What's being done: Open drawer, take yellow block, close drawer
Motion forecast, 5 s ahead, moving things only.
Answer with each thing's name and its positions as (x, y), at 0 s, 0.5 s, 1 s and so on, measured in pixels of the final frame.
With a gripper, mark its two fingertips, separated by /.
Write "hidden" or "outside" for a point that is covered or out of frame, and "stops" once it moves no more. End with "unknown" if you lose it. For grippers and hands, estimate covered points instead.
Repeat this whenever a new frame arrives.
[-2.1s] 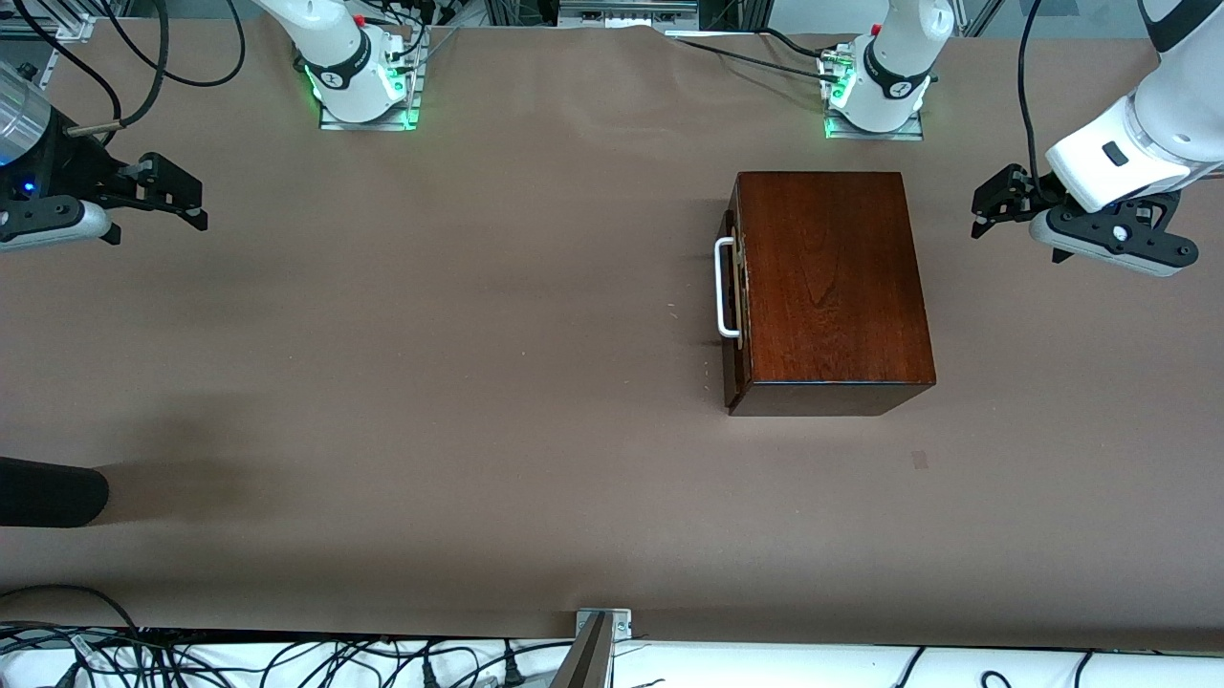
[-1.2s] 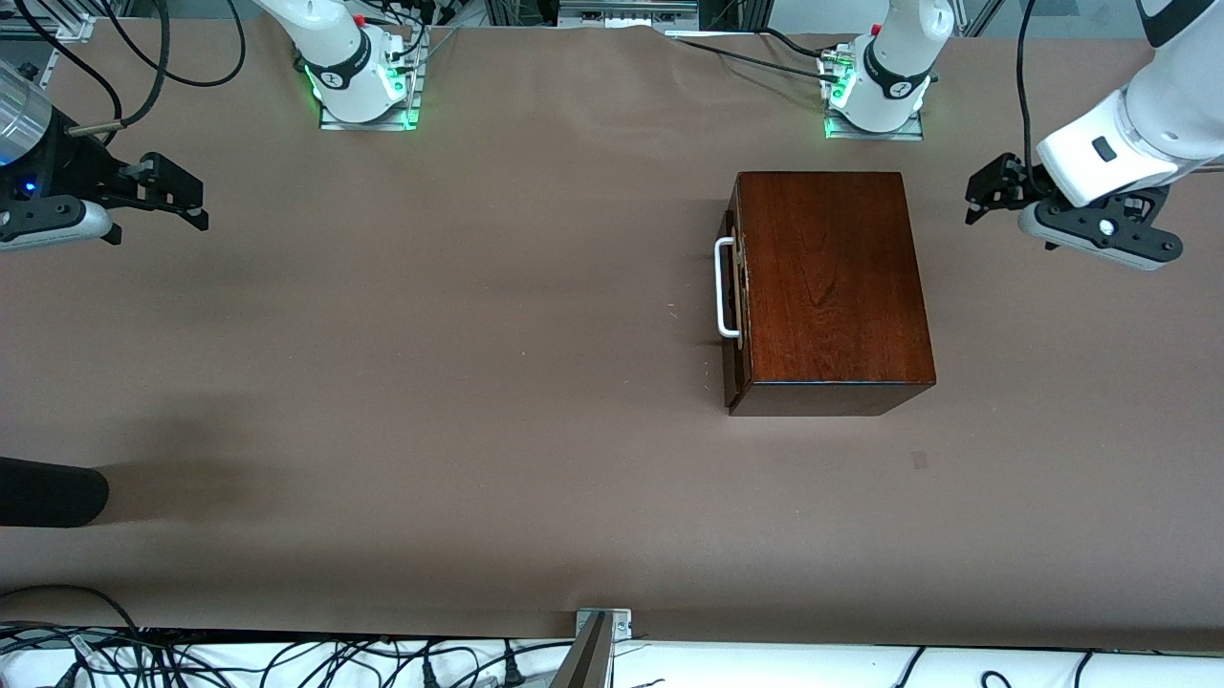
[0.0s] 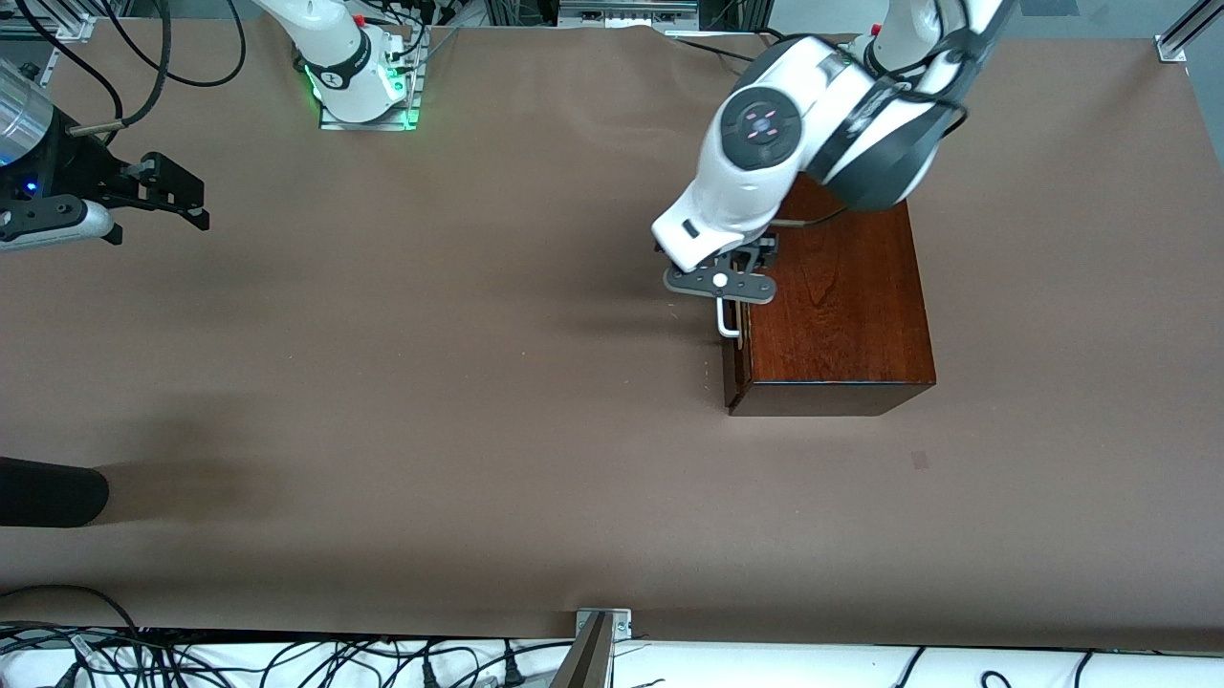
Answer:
wooden drawer with white handle: (732, 290) (732, 290) (732, 290) (732, 290) (725, 290) (716, 290) (711, 290) stops
yellow block: hidden hidden hidden hidden hidden (723, 252) (714, 253) (703, 254) stops
robot's left gripper: (680, 254)/(742, 263) (668, 263)/(724, 268) (680, 266)/(733, 268) (672, 273)/(723, 275) (664, 275)/(715, 277) (633, 276)/(683, 276) (612, 278)/(663, 278) (599, 279)/(650, 279) (600, 270)/(656, 268) (703, 251)/(771, 254) (873, 263)/(950, 277)
robot's right gripper: (123, 237)/(203, 224) (123, 237)/(203, 224) (123, 237)/(203, 224) (123, 237)/(203, 224) (123, 237)/(203, 224) (123, 237)/(203, 224) (123, 237)/(203, 224) (123, 237)/(203, 224) (128, 237)/(208, 224) (138, 237)/(218, 222) (159, 241)/(238, 222)

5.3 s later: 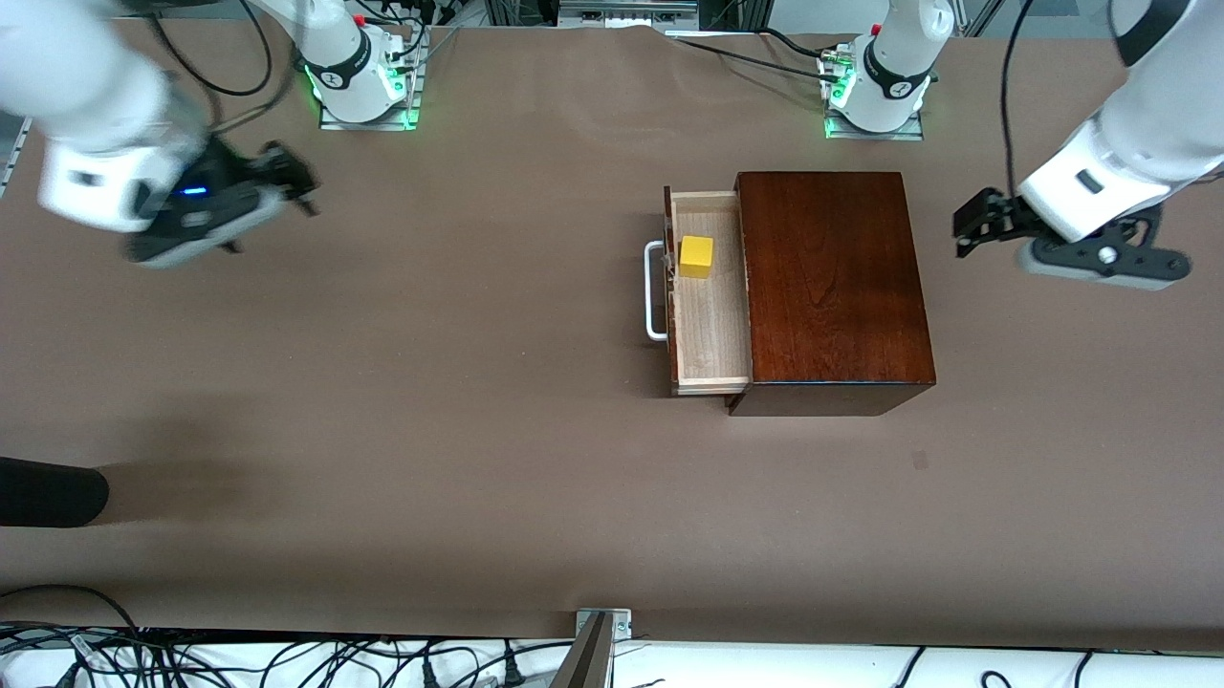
yellow block: (696, 254) (696, 254) (696, 254) (696, 254) (696, 254) (696, 254) (697, 255) (701, 257) (694, 257) (619, 302) (448, 385)
robot's left gripper: (964, 247)/(1044, 259) (970, 255)/(1044, 263) (975, 243)/(1049, 251) (971, 241)/(1046, 250) (972, 241)/(1047, 250) (972, 241)/(1047, 250) (972, 241)/(1047, 250) (972, 241)/(1047, 250) (972, 240)/(1047, 249) (960, 227)/(1035, 239) (879, 173)/(943, 212)
robot's right gripper: (233, 245)/(305, 212) (487, 190)/(527, 137) (629, 202)/(648, 148) (671, 233)/(679, 183) (691, 264)/(695, 216) (695, 277)/(697, 231) (696, 281)/(697, 238) (702, 278)/(702, 252) (705, 268)/(707, 240) (602, 327)/(619, 295) (415, 408)/(447, 379)

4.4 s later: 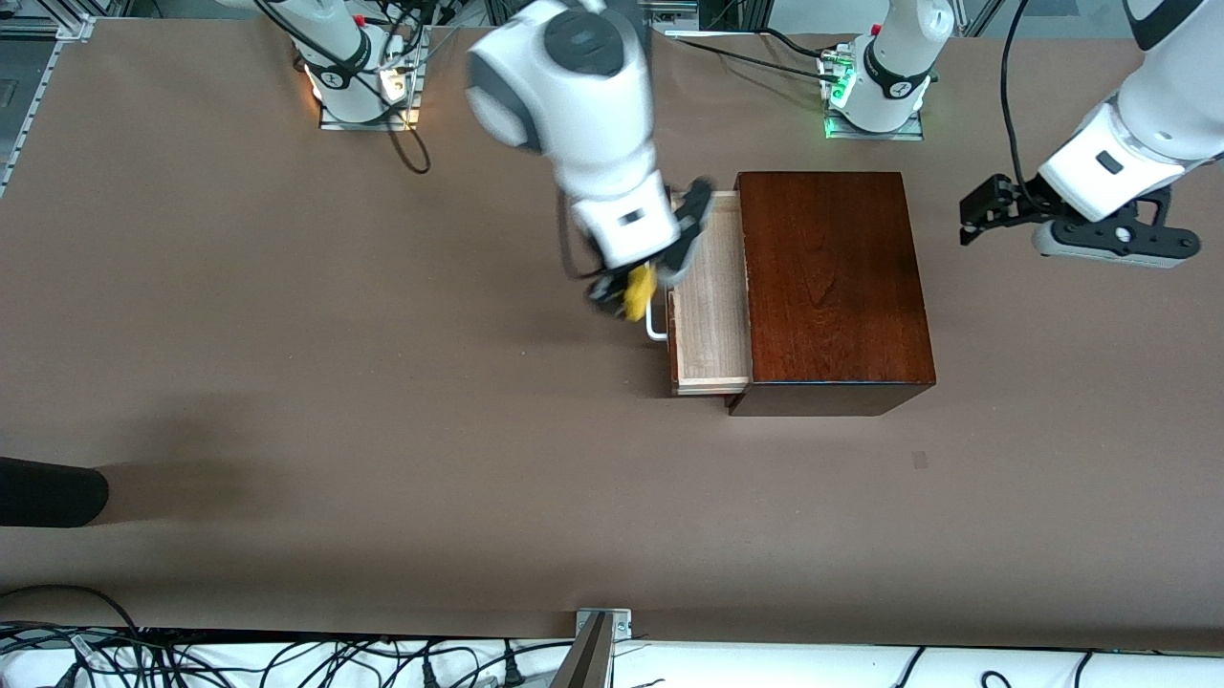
wooden drawer with white handle: (702, 290) (702, 290) (702, 290) (702, 290) (706, 290) (713, 290) (720, 290) (727, 290) stops
yellow block: (637, 290) (463, 383) (350, 395) (342, 367) (341, 353) (344, 345) (347, 338) stops
robot's left gripper: (965, 233)/(1040, 243) (887, 174)/(953, 210) (765, 183)/(808, 234) (651, 204)/(680, 259) (607, 236)/(613, 289) (643, 261)/(641, 310) (672, 264)/(669, 314) (704, 270)/(702, 323) (715, 271)/(715, 324) (713, 266)/(714, 320) (749, 253)/(765, 314)
robot's right gripper: (618, 317)/(633, 285) (433, 403)/(464, 373) (315, 404)/(349, 385) (320, 373)/(351, 365) (334, 350)/(362, 346) (336, 342)/(364, 340) (314, 349)/(363, 345) (265, 362)/(324, 356) (220, 326)/(286, 315) (176, 293)/(249, 278) (161, 279)/(235, 264)

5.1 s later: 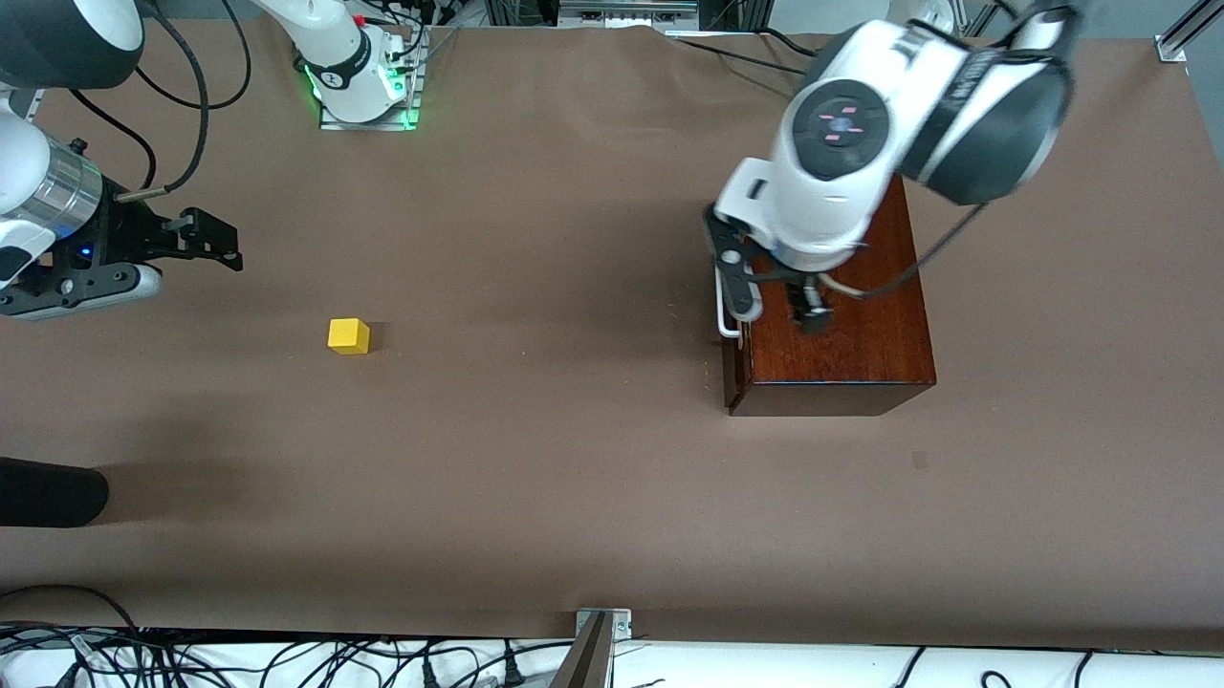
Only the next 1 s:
robot's left gripper: (781, 257)/(802, 320) (906, 282)/(965, 334) (980, 257)/(1059, 281)

